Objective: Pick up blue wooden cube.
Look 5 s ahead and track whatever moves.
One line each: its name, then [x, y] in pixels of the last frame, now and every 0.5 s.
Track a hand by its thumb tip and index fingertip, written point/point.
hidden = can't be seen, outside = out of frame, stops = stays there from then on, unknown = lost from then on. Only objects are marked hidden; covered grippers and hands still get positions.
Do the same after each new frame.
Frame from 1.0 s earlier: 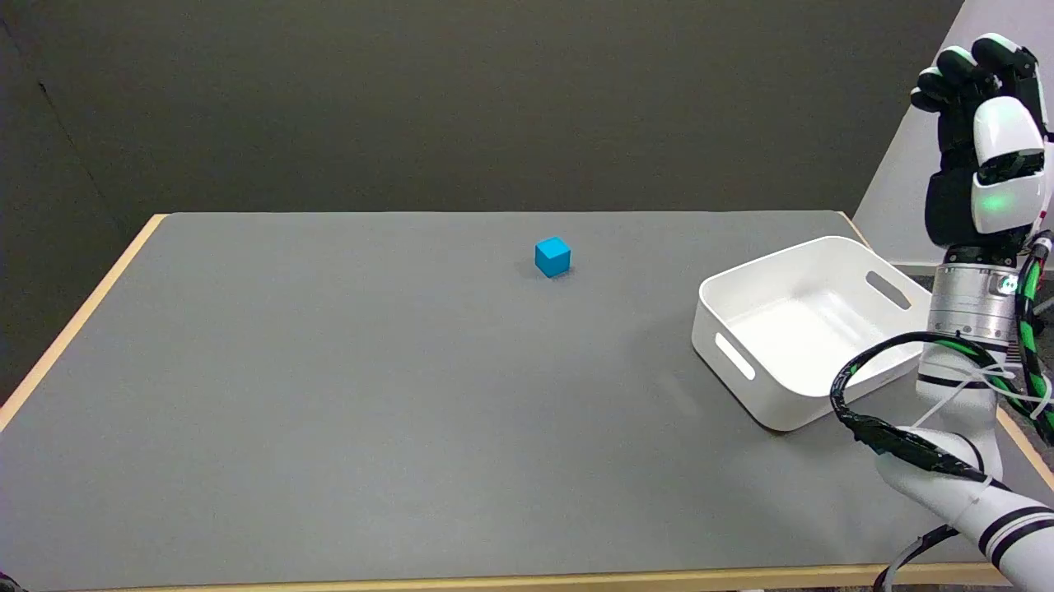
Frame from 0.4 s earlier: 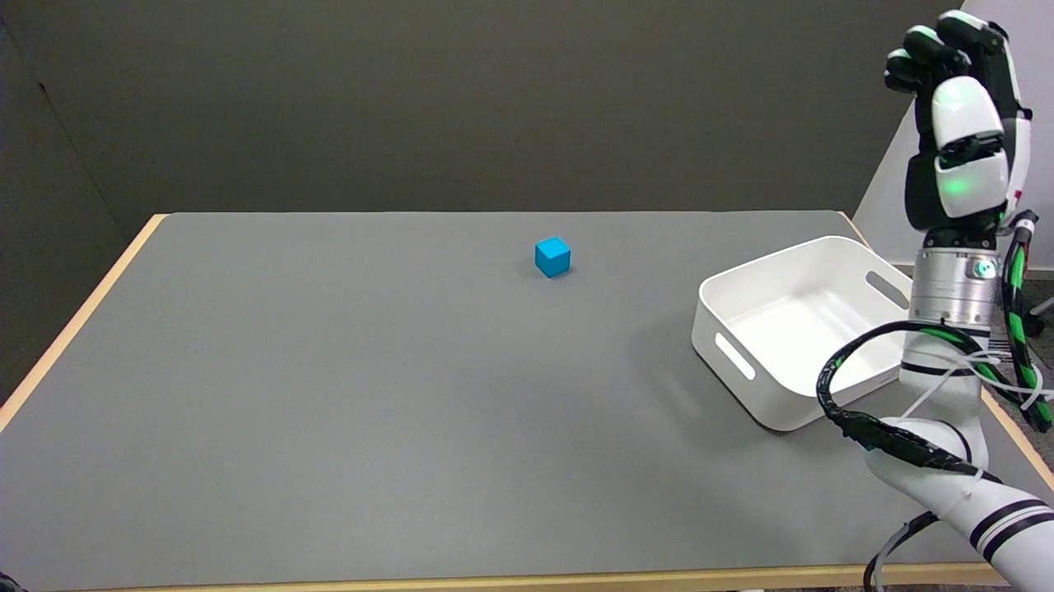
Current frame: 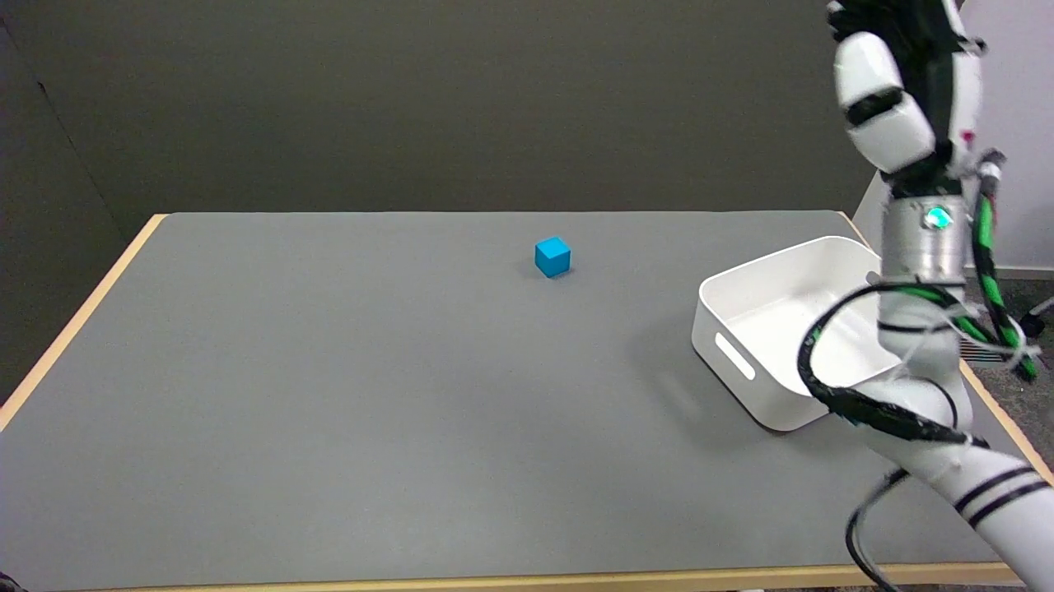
five-fingered robot hand: [855, 39]/[850, 0] [591, 39]/[590, 0] [509, 145]/[487, 81] [547, 193]/[523, 138] [564, 226]/[534, 173] [564, 238]/[536, 186] [561, 245]/[538, 195] [555, 253]/[535, 206] [550, 274]/[532, 228] [549, 283]/[537, 239] [550, 283]/[548, 243]

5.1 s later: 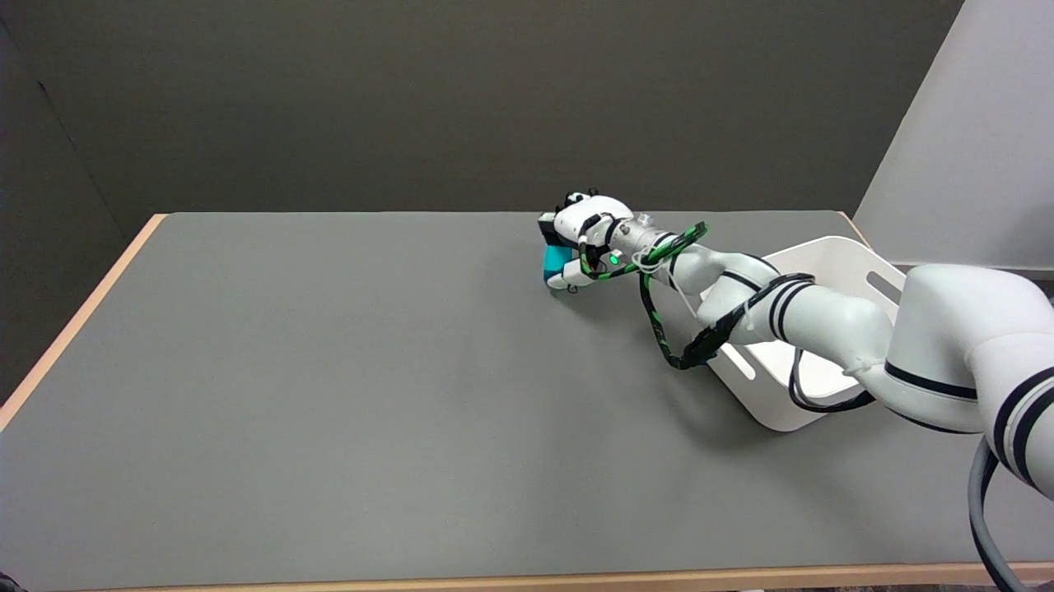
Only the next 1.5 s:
blue wooden cube: [558, 260] [615, 214] [671, 169] [705, 141]
five-fingered robot hand: [550, 283]/[550, 243] [599, 235]/[610, 196] [649, 187]/[669, 149] [679, 158]/[705, 120]

